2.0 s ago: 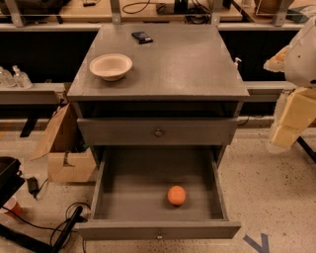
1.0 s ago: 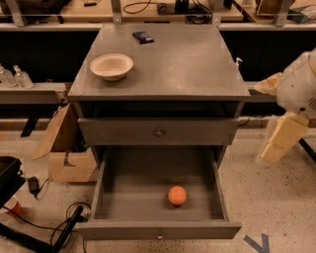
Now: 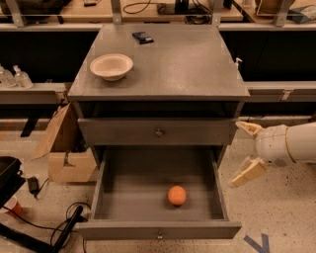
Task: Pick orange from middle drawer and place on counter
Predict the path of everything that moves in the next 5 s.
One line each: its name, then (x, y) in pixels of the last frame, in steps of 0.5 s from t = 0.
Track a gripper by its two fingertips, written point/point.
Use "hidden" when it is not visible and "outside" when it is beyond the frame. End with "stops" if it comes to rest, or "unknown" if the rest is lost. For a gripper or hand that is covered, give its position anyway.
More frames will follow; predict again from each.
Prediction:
orange: (177, 195) (177, 195) (177, 195) (177, 195) (177, 195) (177, 195) (177, 195) (177, 195) (175, 198) (174, 196) (177, 185)
robot gripper: (231, 184)/(236, 123) (218, 189)/(226, 130) (203, 196)/(211, 143) (190, 204)/(198, 155) (185, 205)/(194, 160) (181, 208)/(189, 164) (174, 214)/(181, 171) (170, 213)/(176, 179) (168, 212)/(172, 186) (168, 207)/(171, 186) (173, 196)/(175, 174)

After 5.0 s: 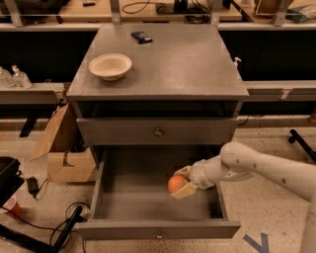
orange: (177, 185) (190, 150) (203, 116) (198, 87) (192, 57) (186, 44) (178, 62) (176, 67) (176, 67) (174, 66) (169, 66)
robot gripper: (173, 196)/(175, 174) (185, 161)/(187, 140) (197, 126)/(198, 106) (189, 96)/(192, 77) (181, 65)/(185, 49) (173, 51)/(179, 36) (167, 68)/(173, 54) (165, 77)/(173, 62) (165, 77)/(174, 62) (164, 79)/(178, 60) (161, 86)/(191, 55)

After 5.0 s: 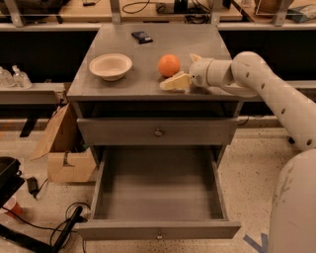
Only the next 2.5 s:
robot gripper: (161, 86)/(191, 55) (163, 76)/(189, 46) (166, 61)/(187, 35) (166, 56)/(188, 28) (169, 52)/(195, 24) (193, 29)/(216, 6)

